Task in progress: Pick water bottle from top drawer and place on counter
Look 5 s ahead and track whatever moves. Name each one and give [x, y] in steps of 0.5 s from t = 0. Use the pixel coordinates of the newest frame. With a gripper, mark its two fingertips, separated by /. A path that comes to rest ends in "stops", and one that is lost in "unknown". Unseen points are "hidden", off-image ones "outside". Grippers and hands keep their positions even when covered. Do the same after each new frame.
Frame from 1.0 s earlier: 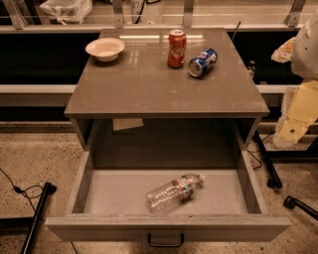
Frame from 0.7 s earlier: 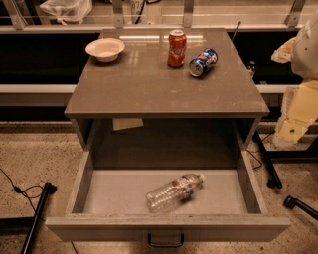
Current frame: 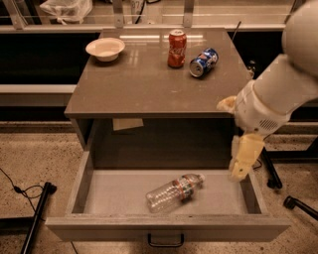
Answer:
clear plastic water bottle: [174, 193] [174, 193] [174, 193] [174, 193] [174, 193] [174, 193] [174, 193] [173, 189] [173, 187] [177, 174] [180, 148]
robot gripper with yellow fingers: [235, 179]/[218, 106] [224, 180]/[205, 110] [211, 186]/[187, 123] [208, 193]/[181, 134] [205, 201]/[174, 145] [200, 207]/[169, 157] [193, 209]/[167, 171] [186, 199]/[170, 175] [184, 194]/[172, 176] [188, 183]/[177, 163] [190, 158]/[181, 136]

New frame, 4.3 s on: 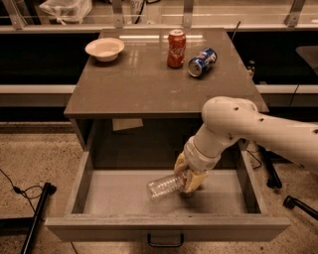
clear plastic water bottle: [176, 183] [179, 157] [182, 130] [180, 107] [167, 89] [157, 79] [152, 83] [150, 85] [150, 86] [149, 86] [148, 88]
robot gripper with yellow fingers: [187, 192]/[176, 172] [189, 166]/[180, 145] [192, 141]/[184, 119] [189, 118]/[183, 96] [174, 100]/[171, 80] [163, 90]/[162, 71] [158, 93]/[158, 74] [156, 95]/[157, 76] [156, 96]/[157, 76] [155, 102]/[157, 69] [155, 104]/[158, 65]

